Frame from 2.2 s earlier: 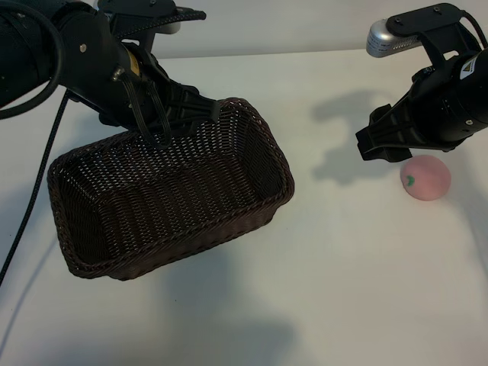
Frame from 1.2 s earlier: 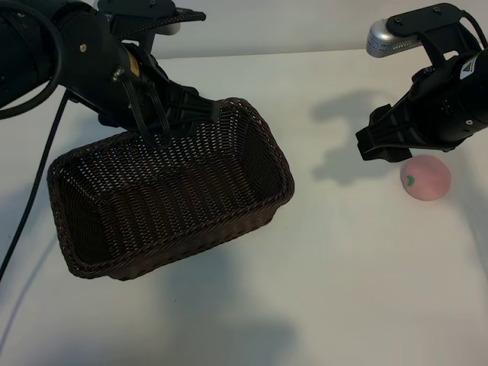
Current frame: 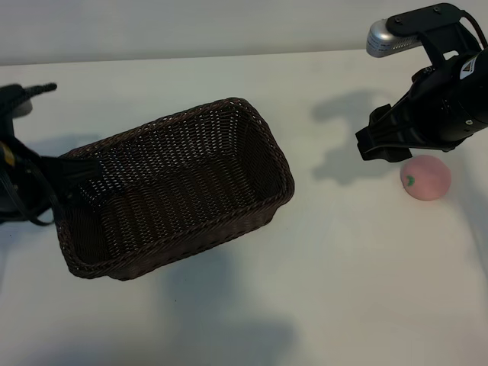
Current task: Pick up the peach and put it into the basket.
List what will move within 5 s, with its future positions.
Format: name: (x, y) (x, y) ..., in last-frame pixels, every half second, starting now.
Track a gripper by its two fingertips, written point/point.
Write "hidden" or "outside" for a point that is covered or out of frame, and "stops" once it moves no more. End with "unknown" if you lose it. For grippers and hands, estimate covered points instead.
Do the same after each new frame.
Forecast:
dark brown wicker basket: (171, 189) (171, 189) (171, 189) (175, 185) (180, 181) (188, 171) (211, 139) (234, 107) (272, 125) (275, 131) (276, 132)
robot's left gripper: (31, 211)/(76, 200) (45, 234)/(86, 220) (67, 244)/(106, 230) (78, 250)/(96, 243) (83, 244)/(98, 238) (91, 210)/(101, 205) (103, 170)/(113, 166) (139, 124)/(149, 121) (188, 137)/(197, 134) (191, 145)/(199, 142) (178, 150)/(215, 139)
robot's right gripper: (382, 141)/(420, 132) (382, 141)/(420, 132) (383, 144)/(421, 135) (383, 146)/(421, 136) (385, 150)/(422, 141) (385, 150)/(422, 141) (385, 151)/(422, 142) (386, 155)/(424, 146) stops

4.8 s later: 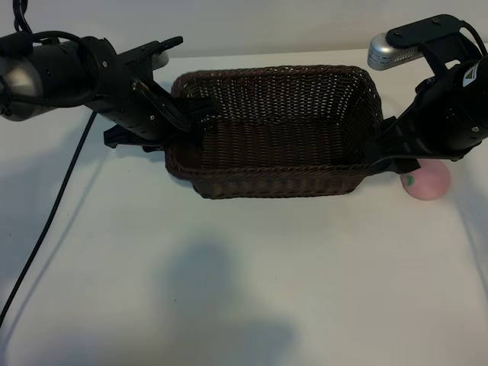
robot's left gripper: (187, 145)/(205, 140) (160, 129)/(200, 120) (67, 60)/(117, 63) outside outside outside outside stops
robot's right gripper: (389, 155)/(427, 145) (390, 156)/(427, 146) (391, 160)/(428, 149) (391, 161)/(429, 150) (391, 160)/(429, 150) (390, 157)/(428, 146) (387, 144)/(425, 134) (434, 127)/(478, 119) (448, 148)/outside (424, 176)/(458, 175) (442, 178)/(444, 178)

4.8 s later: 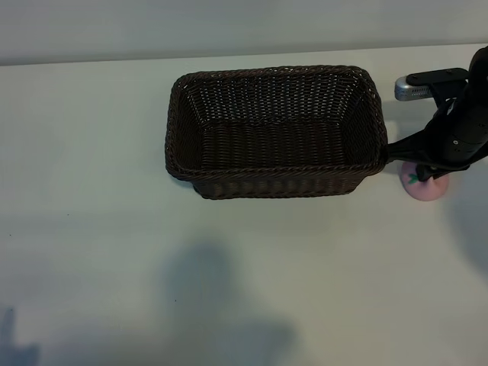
pink peach: (425, 178) (431, 156) (405, 107) (358, 95) (303, 125) (301, 146) (300, 153) stops
robot's right gripper: (439, 176)/(443, 176) (458, 145)/(461, 144) (471, 63)/(474, 63) (359, 74)/(361, 73) (322, 119)/(324, 118) (305, 125)/(338, 117) (381, 63)/(424, 56) outside outside outside outside

